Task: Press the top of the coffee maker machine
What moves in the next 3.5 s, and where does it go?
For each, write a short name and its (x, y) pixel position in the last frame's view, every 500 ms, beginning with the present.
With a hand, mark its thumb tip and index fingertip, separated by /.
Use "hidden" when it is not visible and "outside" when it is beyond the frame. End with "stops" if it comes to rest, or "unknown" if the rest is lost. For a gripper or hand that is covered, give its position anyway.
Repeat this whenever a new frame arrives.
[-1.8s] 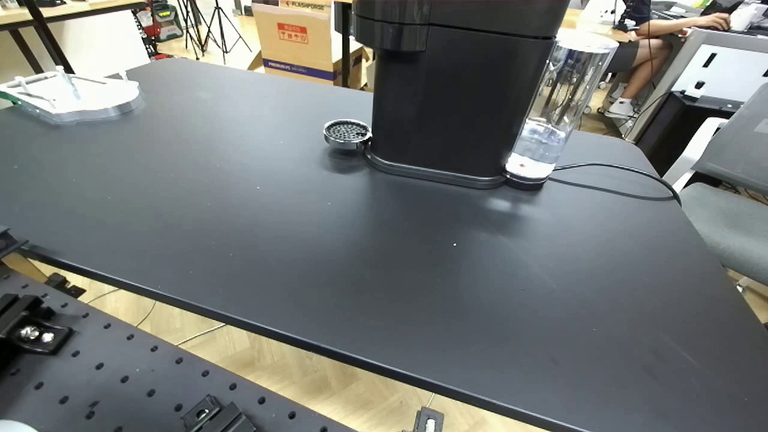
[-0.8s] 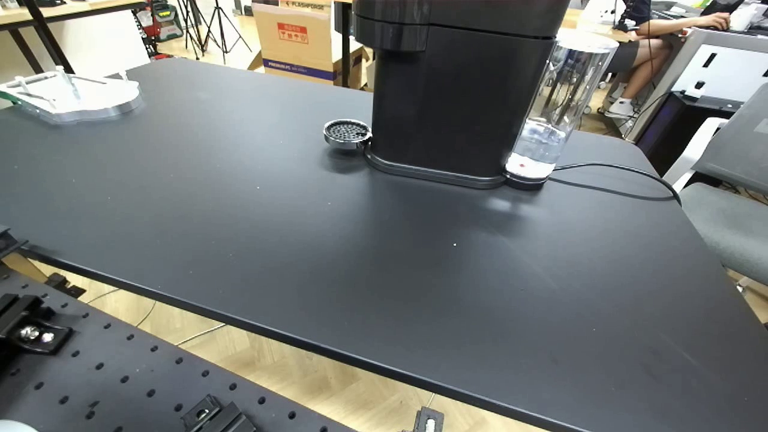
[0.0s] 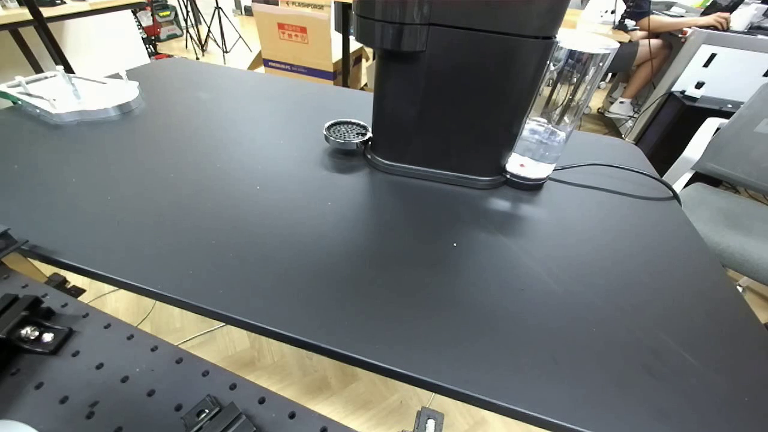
human hand: (719, 25)/(727, 28) (719, 26)/(727, 29) (717, 25)/(725, 27) (705, 18)/(712, 14) (707, 19)/(715, 16) (708, 18)/(716, 16) (712, 20)/(720, 20) (719, 26)/(727, 29)

